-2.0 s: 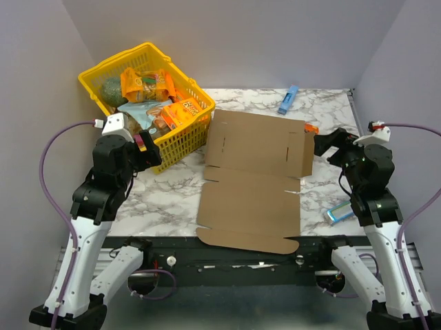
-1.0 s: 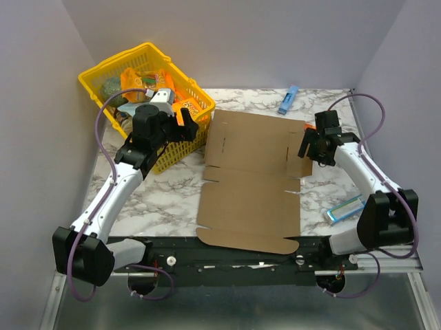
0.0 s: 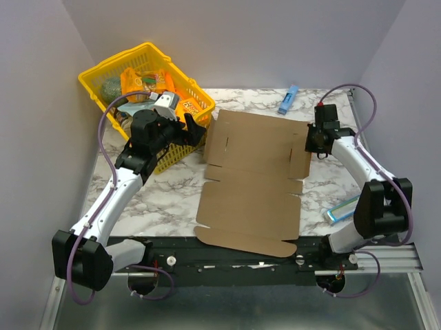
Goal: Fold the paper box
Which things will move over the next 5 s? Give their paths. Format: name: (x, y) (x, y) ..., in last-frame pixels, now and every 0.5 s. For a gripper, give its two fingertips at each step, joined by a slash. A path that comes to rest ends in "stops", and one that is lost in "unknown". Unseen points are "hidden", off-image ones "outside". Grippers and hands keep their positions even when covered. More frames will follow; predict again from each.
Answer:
brown cardboard box blank: (255, 178) (276, 159) (283, 140) (279, 146) (272, 157) (265, 170) (263, 178) (260, 181) (256, 186) (249, 195) (243, 203)
robot's left gripper: (186, 123)/(205, 128) (196, 126)/(213, 132) (198, 109)/(214, 117) (195, 105)/(210, 112) (201, 116)/(204, 117) (203, 127)/(203, 127) (206, 137)/(206, 137) (206, 140)/(206, 140) (205, 140)/(205, 140) (201, 140)/(201, 140) (189, 129)/(202, 140)
robot's right gripper: (311, 149)/(311, 149) (338, 139)/(338, 139) (350, 132)/(350, 132) (345, 138)/(345, 138) (341, 142)/(341, 142) (321, 132)/(349, 127) (293, 121)/(314, 109) (274, 127)/(290, 111) (272, 128)/(281, 119) (268, 135)/(272, 131) (266, 155)/(266, 155)

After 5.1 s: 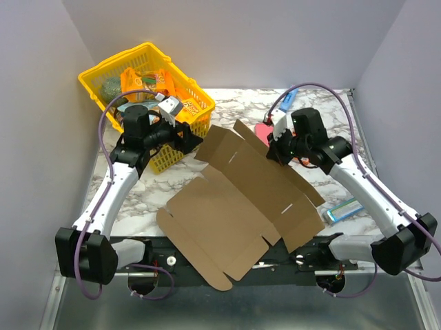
robot's left gripper: (188, 127)/(202, 138) (214, 117)/(230, 126) (233, 119)/(248, 124) (243, 125)/(254, 129) (242, 134)/(250, 136) (251, 136)/(258, 138) (244, 131)/(259, 136) (242, 128)/(257, 130) (243, 127)/(258, 124) (245, 132)/(260, 127) (251, 126)/(263, 123)
robot's right gripper: (267, 156)/(267, 156) (269, 160)/(269, 160) (268, 162)/(268, 162) (273, 159)/(273, 159) (275, 160)/(275, 160) (280, 157)/(280, 157) (280, 156)/(280, 156) (280, 157)/(280, 157) (278, 158)/(278, 158) stops

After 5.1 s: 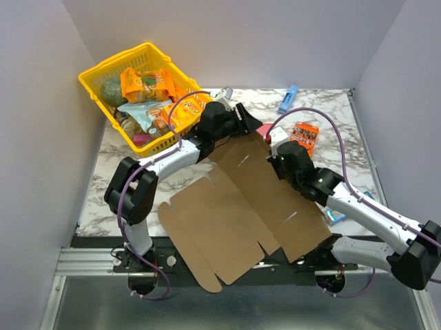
brown cardboard box blank: (243, 208) (245, 208) (245, 208) (244, 212) (242, 211) (241, 207) (238, 209) (235, 217) (232, 222) stops
robot's left gripper: (252, 126)/(261, 123) (252, 132)/(259, 130) (254, 141)/(261, 139) (252, 151)/(259, 150) (232, 151)/(248, 151) (224, 198)/(232, 198) (227, 202)/(232, 202) (228, 203)/(236, 203) (201, 181)/(217, 182) (198, 185)/(215, 187) (196, 183)/(213, 186)
robot's right gripper: (278, 161)/(278, 161) (280, 160)/(280, 160) (280, 160)/(280, 160) (278, 162)/(278, 162) (282, 158)/(282, 158) (278, 155)/(278, 155) (260, 159)/(260, 159) (251, 167)/(251, 167) (258, 176)/(258, 176) stops

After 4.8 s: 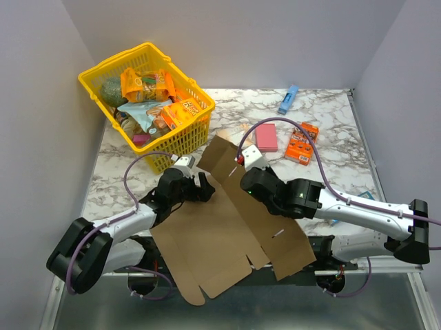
brown cardboard box blank: (232, 221) (230, 222) (232, 224) (235, 227) (237, 229) (236, 228) (236, 229) (236, 229) (236, 230) (236, 230) (235, 226)
robot's left gripper: (197, 185)/(214, 188) (201, 180)/(216, 182) (209, 182)/(212, 183) (208, 188)/(208, 188) (204, 189)/(204, 189) (202, 187)/(202, 187) (200, 188)/(200, 188) (200, 189)/(200, 189) (199, 189)/(199, 189) (200, 186)/(200, 186) (199, 189)/(209, 192)
robot's right gripper: (261, 175)/(261, 175) (261, 176)/(261, 176) (261, 174)/(261, 174) (268, 172)/(268, 172) (270, 171)/(270, 171) (271, 172)/(271, 172) (269, 173)/(269, 173) (270, 174)/(270, 174) (270, 175)/(270, 175) (274, 176)/(274, 176) (273, 180)/(273, 180)

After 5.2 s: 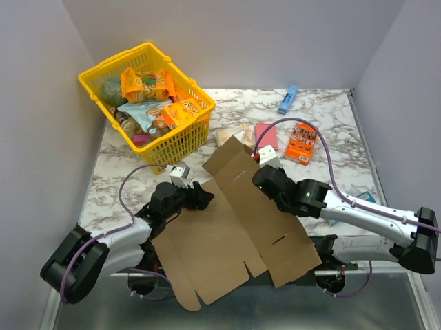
brown cardboard box blank: (234, 224) (235, 213) (233, 210) (231, 217) (232, 225) (232, 226) (234, 226) (236, 227) (238, 229) (238, 233) (234, 229)
robot's left gripper: (200, 190)/(214, 194) (202, 189)/(218, 193) (206, 202)/(213, 201) (220, 207)/(226, 207) (202, 186)/(218, 188) (201, 187)/(217, 189) (203, 185)/(216, 187) (207, 186)/(219, 188) (216, 186)/(216, 186) (221, 197)/(221, 197) (212, 188)/(212, 188)
robot's right gripper: (272, 179)/(272, 179) (264, 165)/(264, 165) (254, 155)/(254, 155) (236, 170)/(236, 170) (253, 178)/(253, 178) (261, 179)/(261, 179) (262, 179)/(262, 179) (263, 179)/(263, 179) (261, 179)/(261, 179) (260, 179)/(260, 179) (244, 172)/(244, 172)

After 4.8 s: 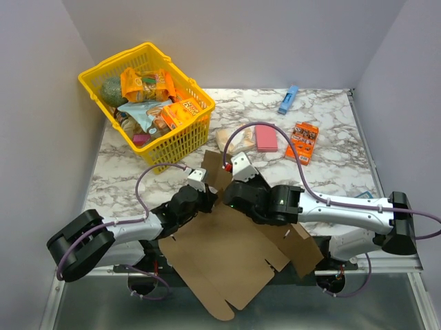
brown cardboard box blank: (238, 234) (230, 224) (229, 223) (229, 225) (230, 226) (230, 228) (230, 229) (230, 229) (231, 230) (232, 232) (232, 234)
robot's left gripper: (218, 195)/(218, 195) (208, 187)/(208, 187) (200, 183)/(215, 184) (196, 161)/(213, 167) (197, 155)/(215, 166) (199, 163)/(213, 180) (199, 160)/(212, 179) (199, 155)/(212, 176) (205, 154)/(215, 173) (209, 156)/(215, 166) (213, 167)/(214, 169)
robot's right gripper: (255, 178)/(255, 178) (237, 168)/(237, 168) (236, 168)/(236, 168) (237, 169)/(237, 169) (237, 170)/(237, 170) (239, 171)/(239, 171) (240, 171)/(240, 171) (240, 171)/(240, 171) (239, 171)/(239, 171) (240, 172)/(240, 172) (241, 174)/(243, 173)

